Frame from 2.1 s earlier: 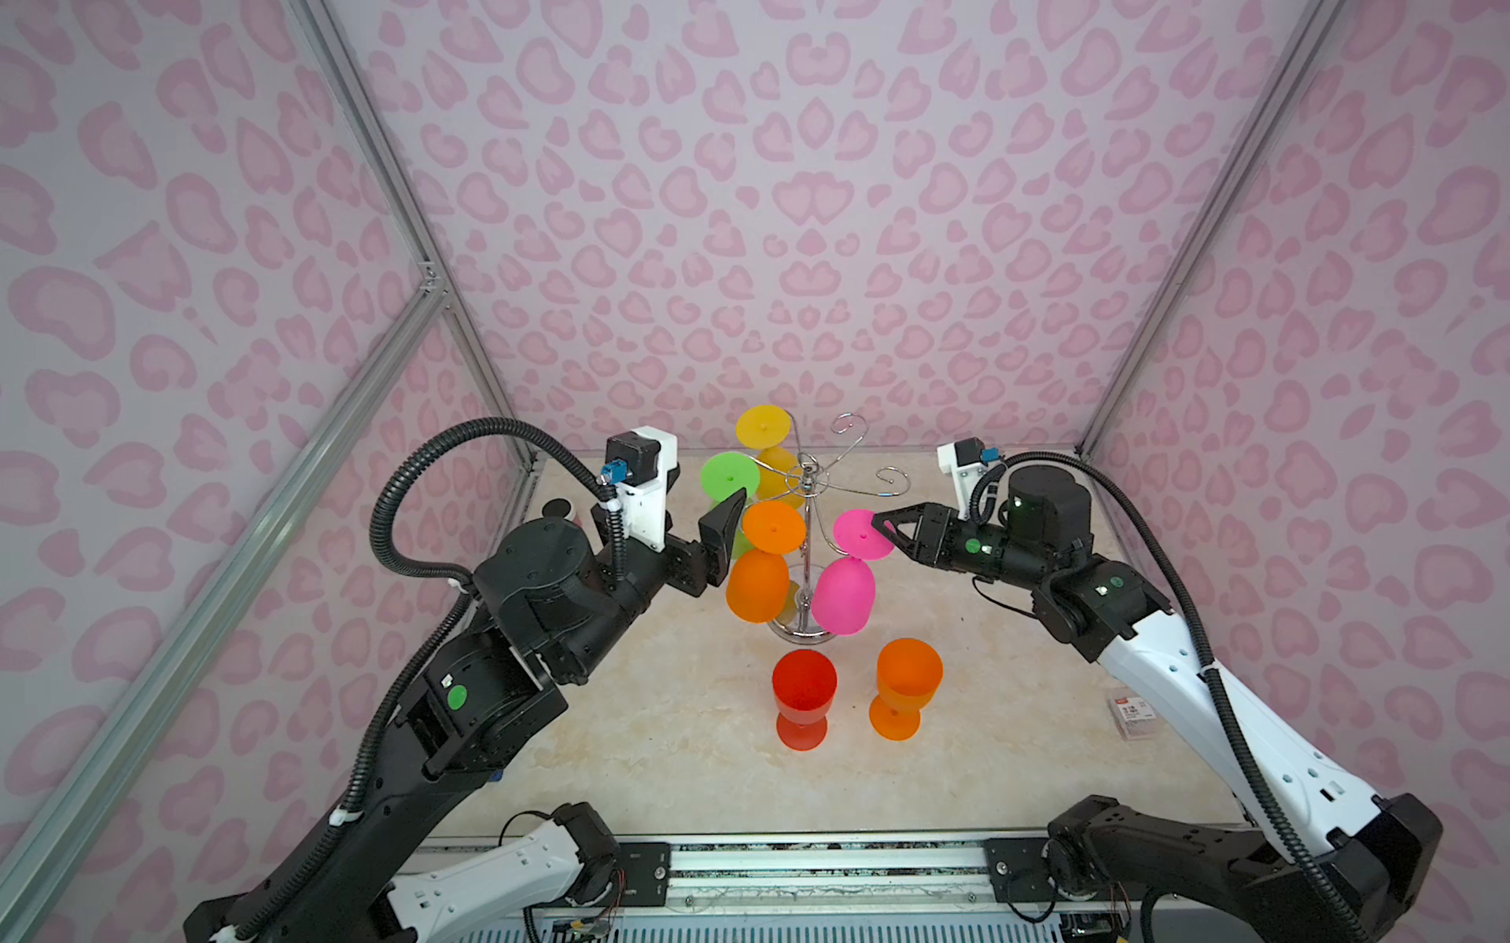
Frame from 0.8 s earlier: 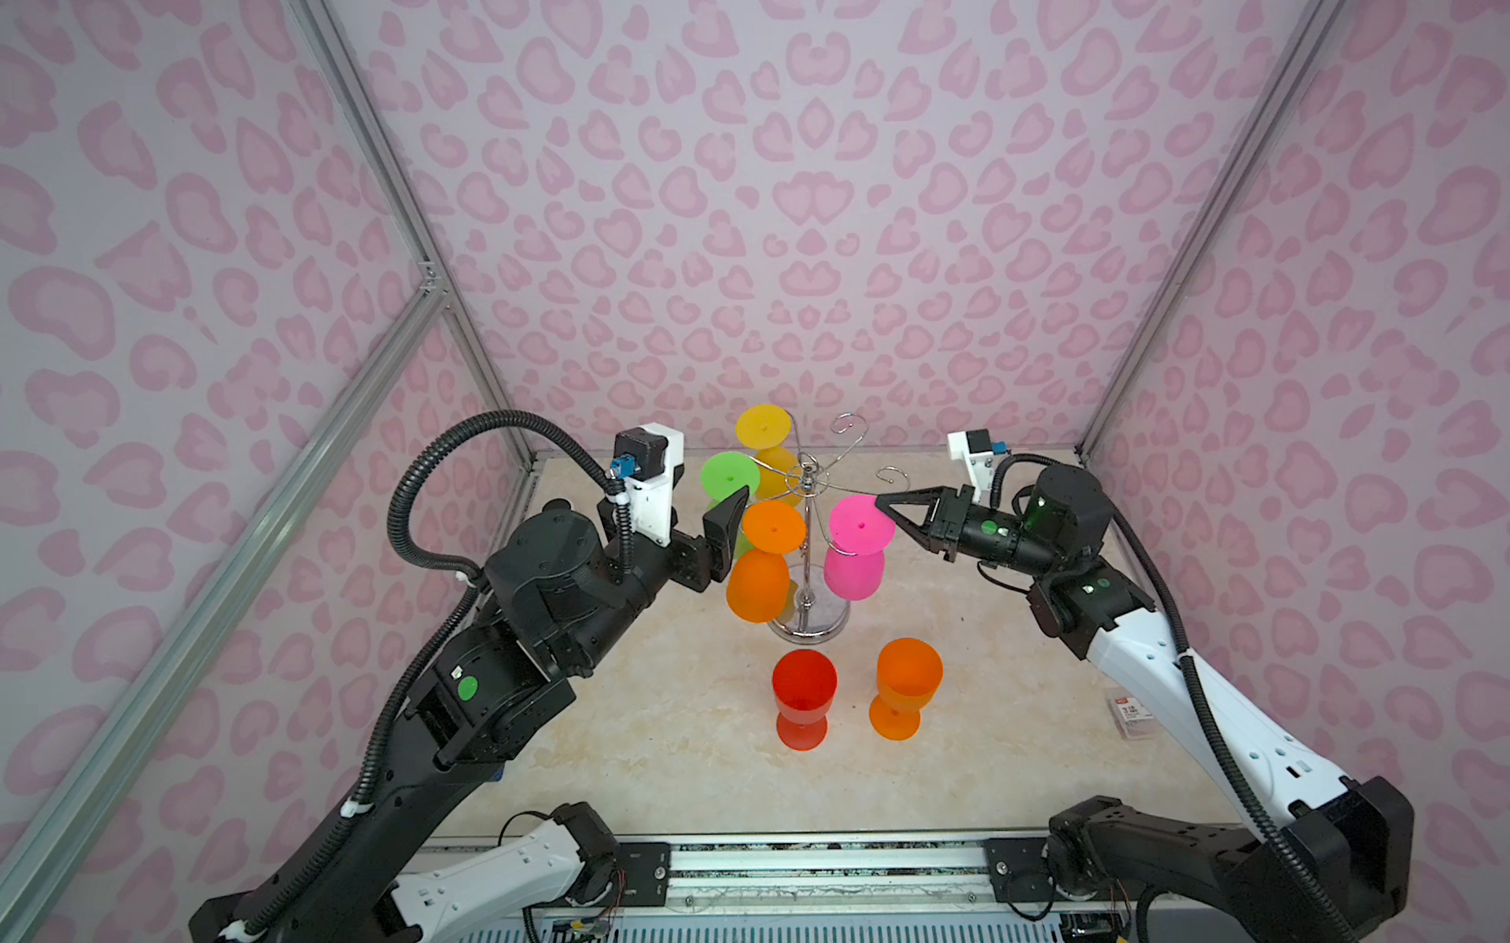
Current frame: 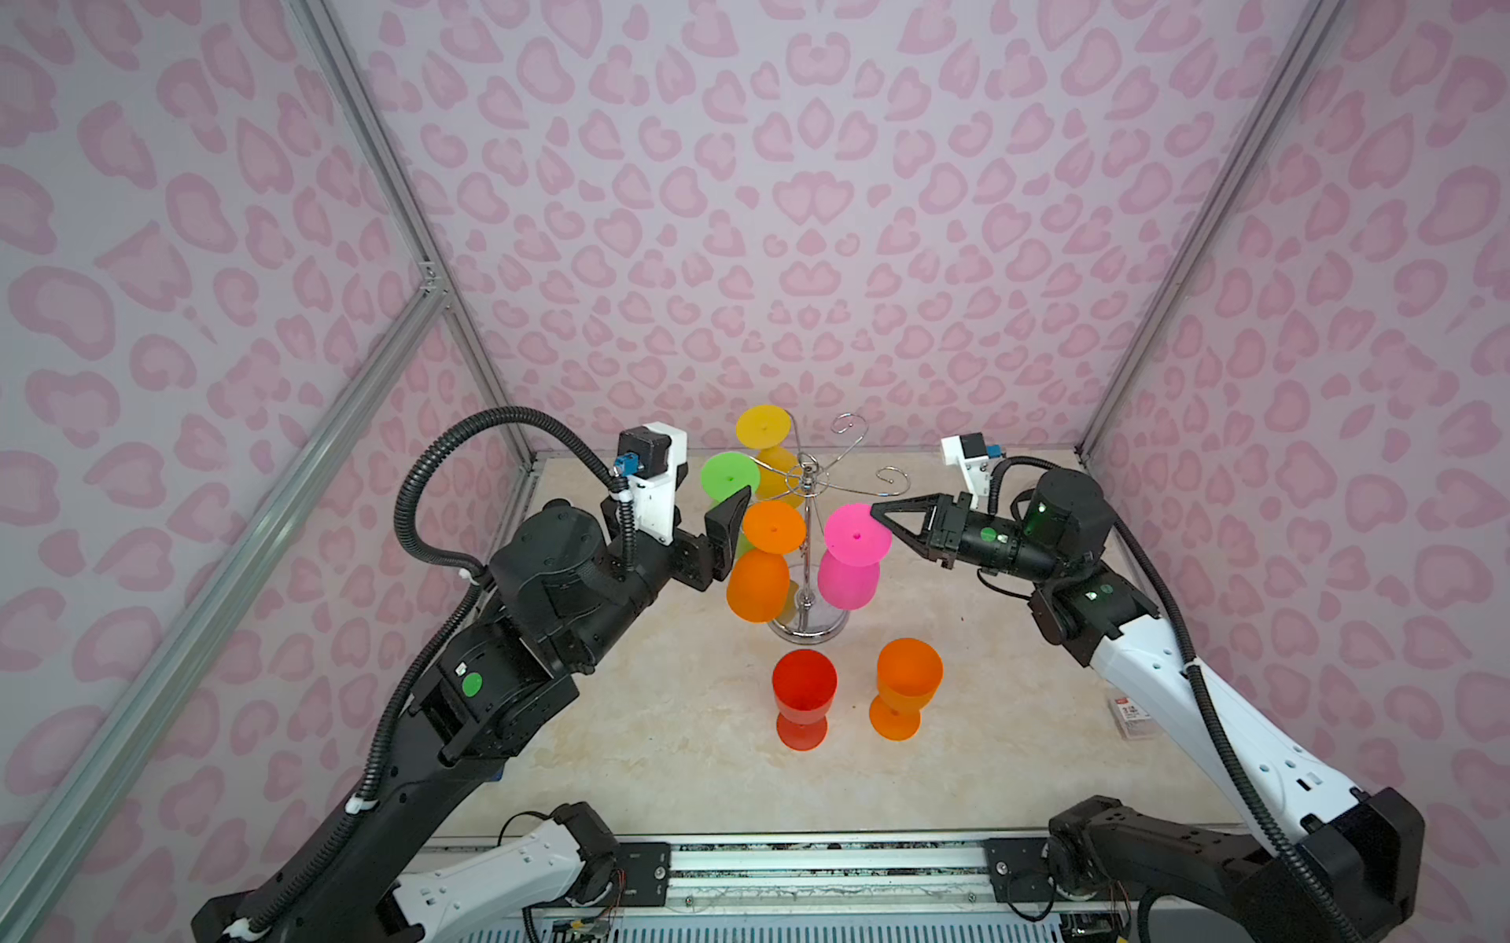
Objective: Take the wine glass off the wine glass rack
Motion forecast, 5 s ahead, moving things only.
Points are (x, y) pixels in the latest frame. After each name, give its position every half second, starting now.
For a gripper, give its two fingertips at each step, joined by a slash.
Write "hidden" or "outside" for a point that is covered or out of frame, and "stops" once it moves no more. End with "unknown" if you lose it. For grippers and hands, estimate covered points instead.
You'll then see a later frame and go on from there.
pink wine glass: (852, 556) (843, 549) (844, 539) (884, 527) (953, 526) (968, 472) (920, 411) (889, 403) (876, 402) (858, 403) (845, 408)
robot's left gripper: (688, 465)/(747, 489) (690, 467)/(748, 490) (689, 469)/(746, 492) (690, 470)/(746, 492) (708, 462)/(762, 484) (760, 453)/(794, 473) (812, 454)/(827, 481) (800, 440)/(813, 466) (805, 431)/(817, 456) (807, 431)/(813, 449) (807, 437)/(809, 443)
robot's right gripper: (872, 511)/(872, 511) (857, 510)/(857, 510) (858, 492)/(858, 492) (892, 482)/(892, 482) (982, 484)/(982, 484) (1032, 434)/(1032, 435) (988, 382)/(987, 382) (986, 376)/(985, 376) (973, 370)/(972, 370) (959, 370)/(958, 370) (958, 363)/(957, 364)

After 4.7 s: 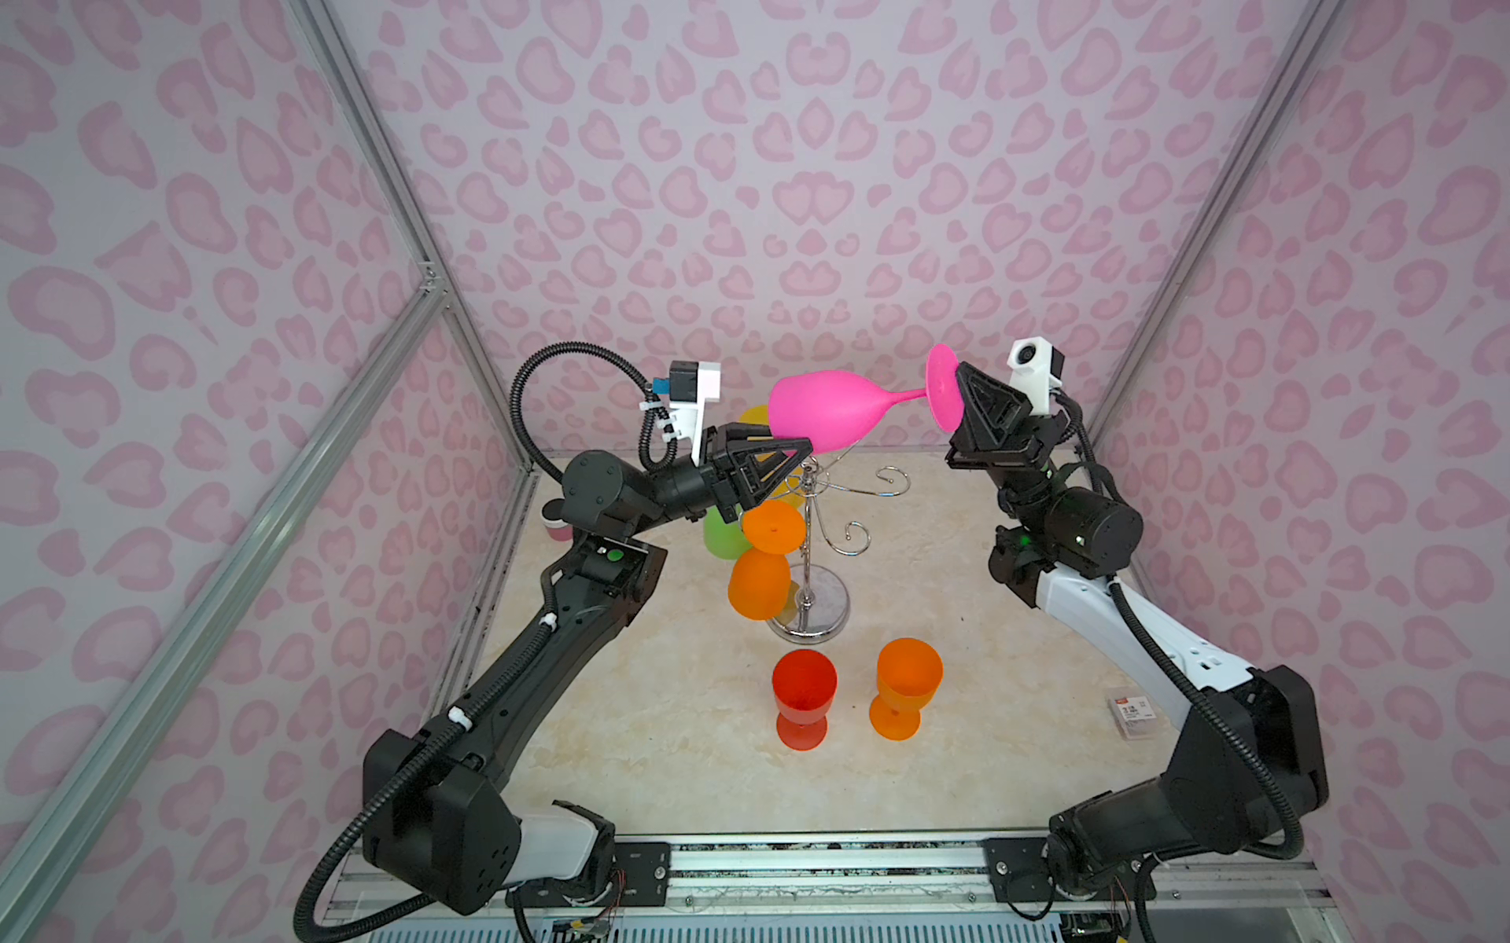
pink wine glass: (852, 405) (839, 411) (824, 417) (758, 417) (701, 542) (676, 633) (701, 656) hidden hidden (727, 684) (727, 684)
robot's left gripper: (808, 435)/(811, 446) (806, 442)/(806, 445) (792, 452)/(792, 454) (726, 466)/(727, 468) (683, 589)/(684, 591) (661, 663)/(662, 665) (695, 681)/(696, 682) (728, 692)/(730, 693) (736, 701)/(738, 703) (734, 699)/(741, 706) (728, 662)/(760, 692)
robot's right gripper: (960, 368)/(959, 368) (950, 363)/(949, 363) (981, 352)/(955, 358) (979, 368)/(966, 375) (984, 419)/(986, 427) (983, 427)/(985, 436) (978, 434)/(981, 443) stops

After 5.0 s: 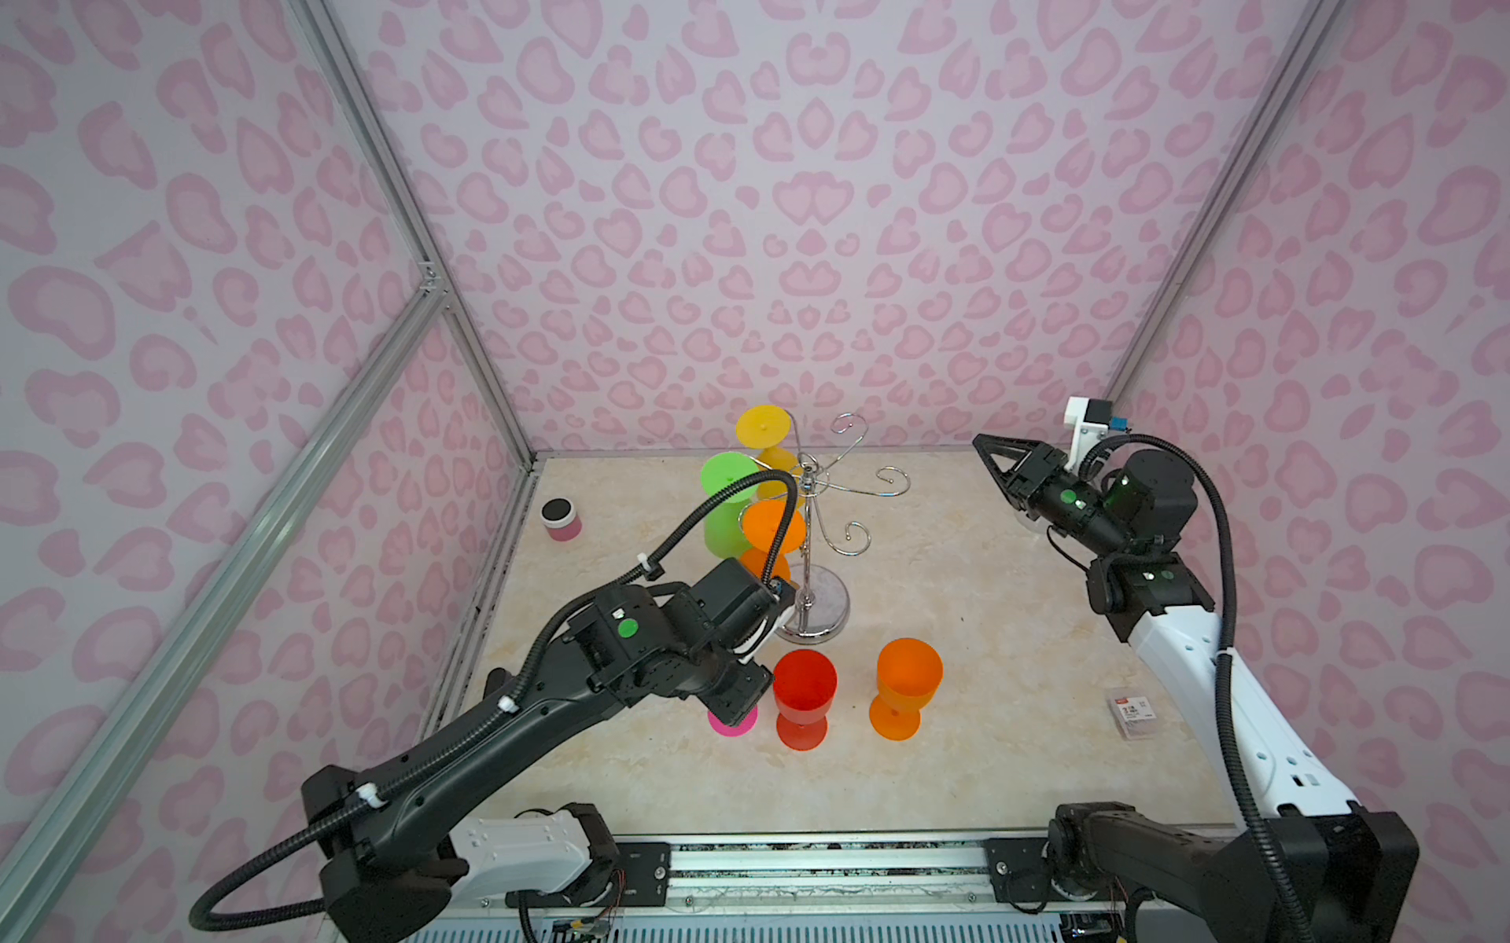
robot's left gripper: (728, 662)/(760, 692) (698, 579)/(741, 600) (729, 539)/(758, 526) (748, 564)/(773, 545) (767, 554)/(785, 534) (773, 549)/(786, 534) stops

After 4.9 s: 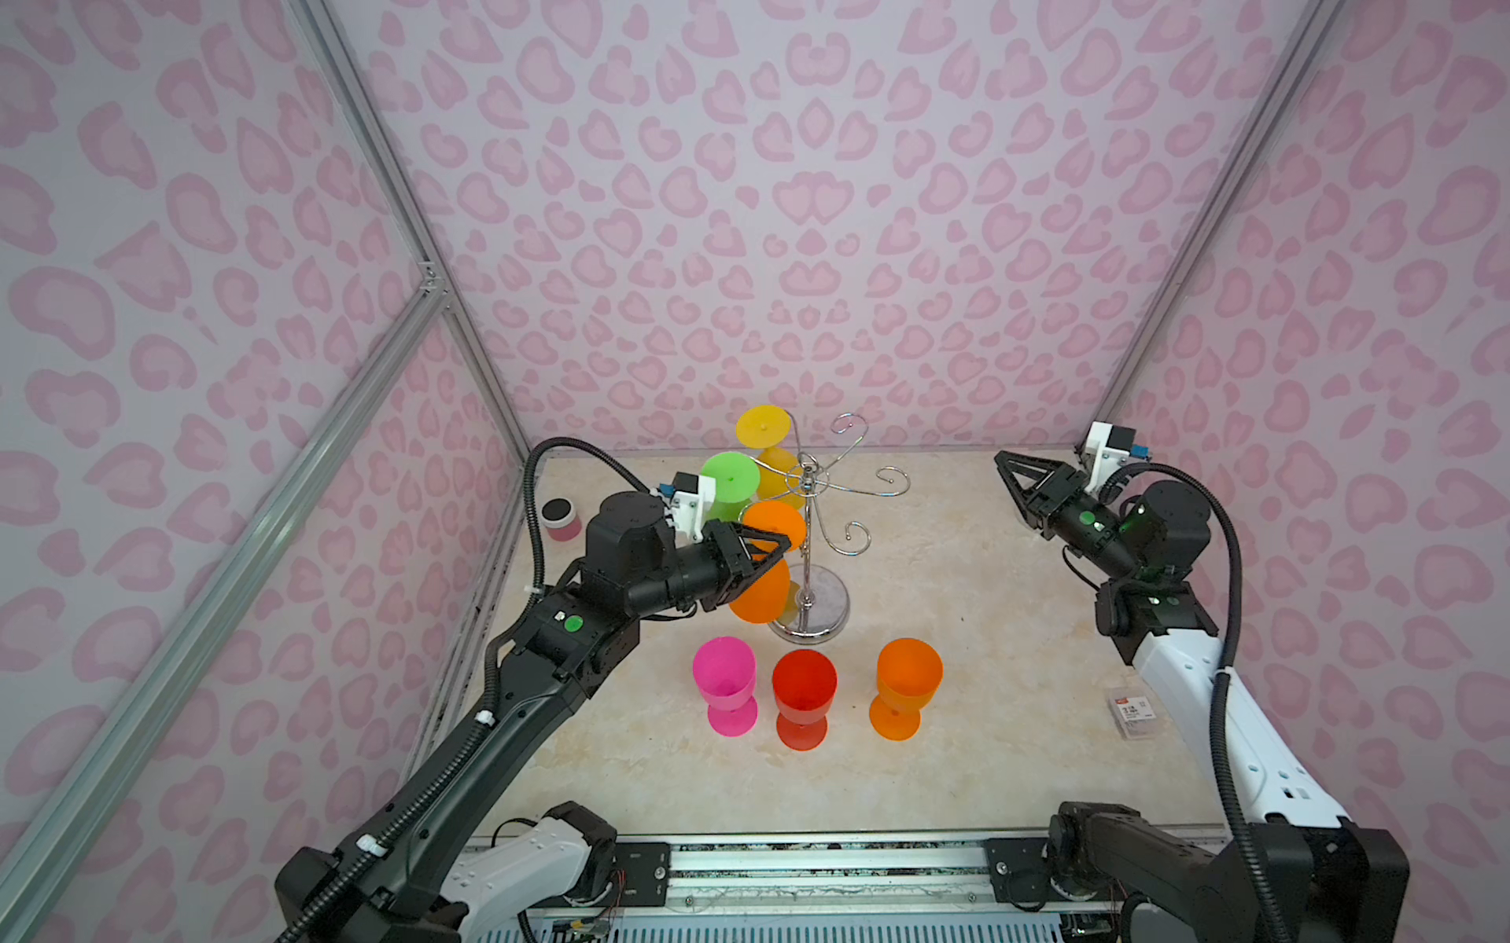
robot's left gripper: (781, 551)/(789, 541) (769, 550)/(776, 538) (767, 546)/(774, 535) (767, 542)/(773, 531) (765, 539)/(768, 533) (765, 538)/(766, 536) (760, 535)/(761, 533) (754, 531)/(755, 530) (745, 533)/(745, 531) (748, 525)/(749, 523) (767, 526)/(768, 524)

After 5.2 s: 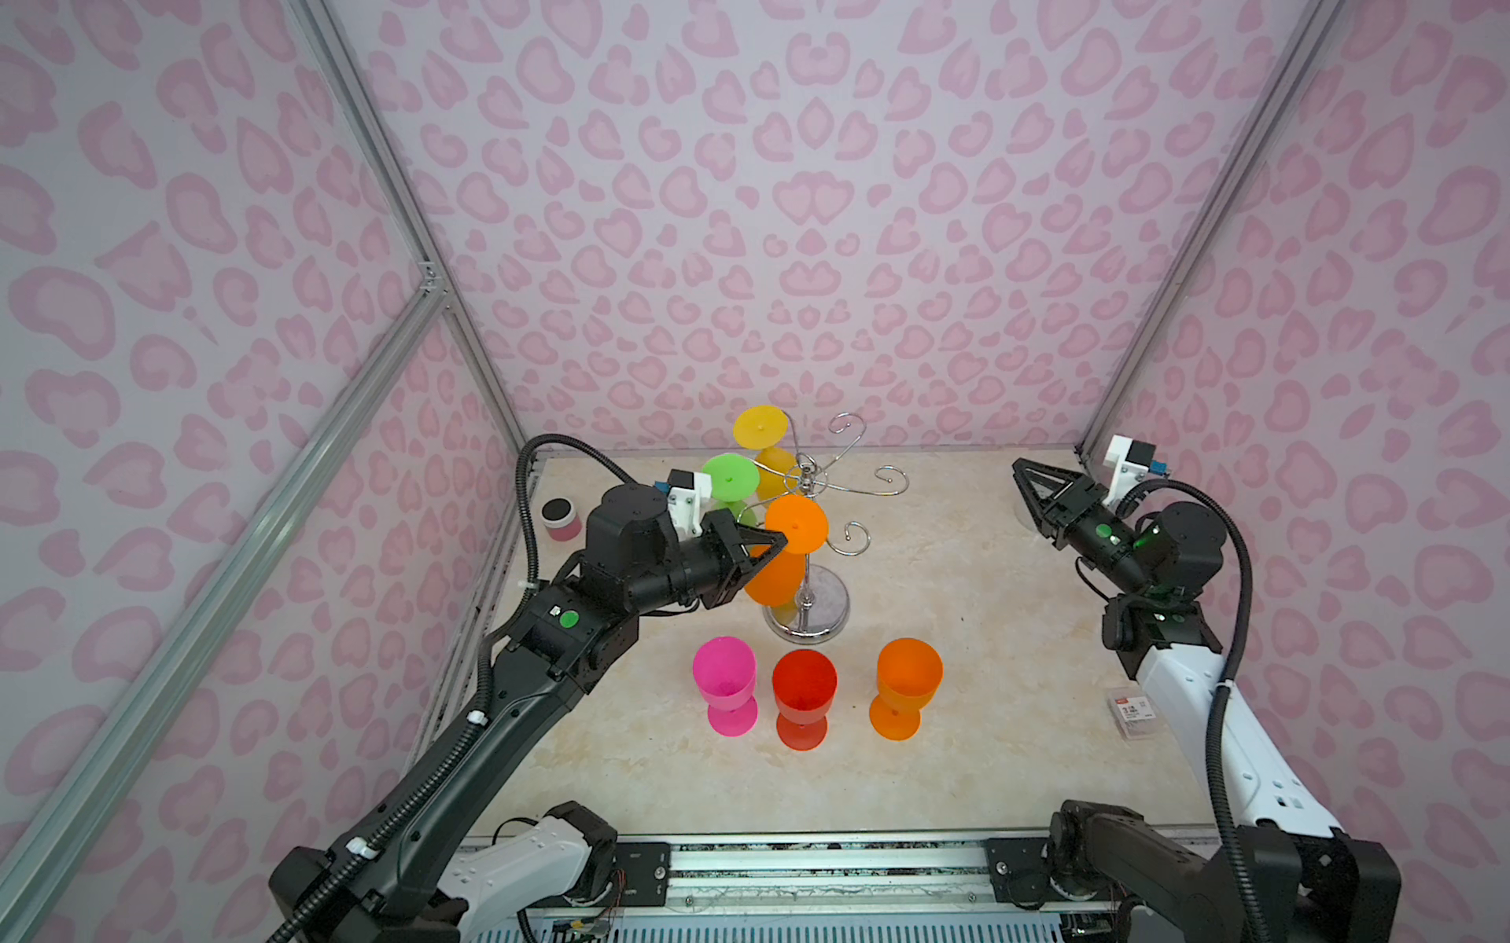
orange wine glass: (786, 552) (793, 563) (798, 556) (813, 506) (858, 413) (876, 387) (891, 389) (901, 392) (924, 395) (1005, 403) (1085, 410)
robot's left gripper: (783, 539)/(783, 538) (790, 556)/(791, 555) (789, 573)/(790, 571) (770, 526)/(771, 526) (823, 435)/(822, 435) (827, 408)/(826, 407) (831, 402)/(830, 401) (825, 388)/(823, 387) (831, 378)/(816, 371) (853, 399)/(818, 382) (857, 409)/(834, 399)
robot's right gripper: (1017, 462)/(1017, 472) (1018, 462)/(1017, 472) (1017, 455)/(1016, 464) (990, 447)/(990, 455) (955, 415)/(945, 417) (961, 404)/(945, 404) (951, 407)/(939, 405) (953, 410)/(946, 408) (961, 406)/(960, 406) (989, 383)/(989, 383) (1091, 405)/(1092, 406)

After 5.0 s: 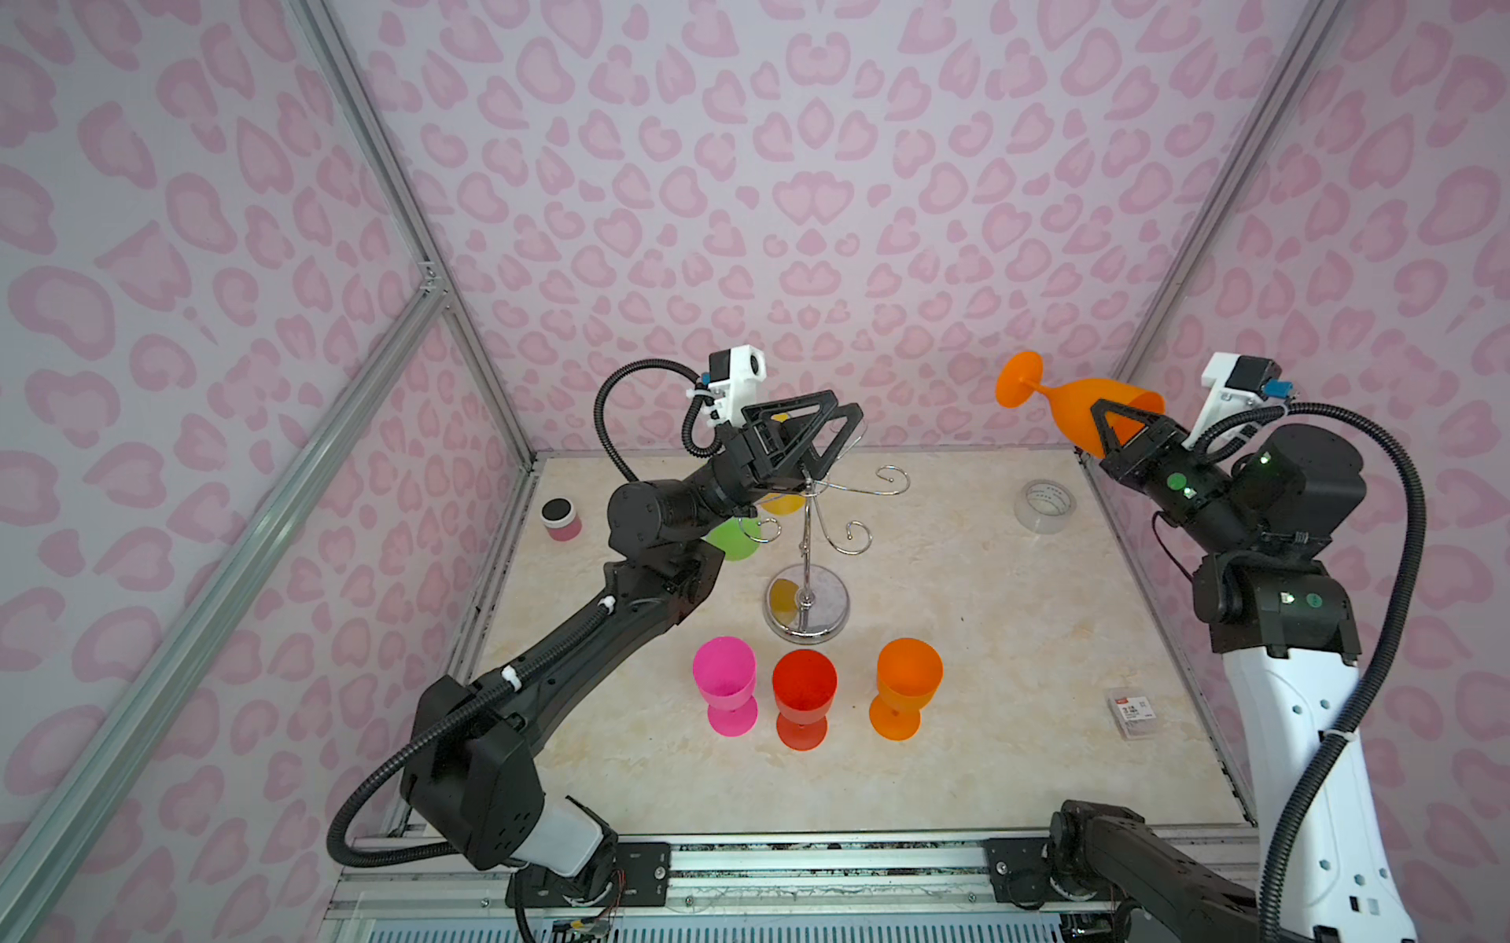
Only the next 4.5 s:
orange wine glass: (1085, 410) (988, 554) (954, 600) (935, 607) (924, 610) stops
robot's left gripper: (857, 409)/(834, 399) (746, 399)/(761, 399) (709, 425)/(736, 423) (711, 426)/(737, 423) (711, 426)/(737, 423) (710, 426)/(737, 423) (672, 443)/(689, 425) (691, 484)/(702, 464) (714, 496)/(724, 481) (718, 493)/(724, 484)
robot's right gripper: (1091, 405)/(1092, 406) (975, 550)/(975, 550) (932, 589)/(932, 589) (913, 596)/(914, 596) (903, 599)/(913, 597) (905, 592)/(920, 590) (981, 556)/(997, 558) (1022, 539)/(1040, 544) stops

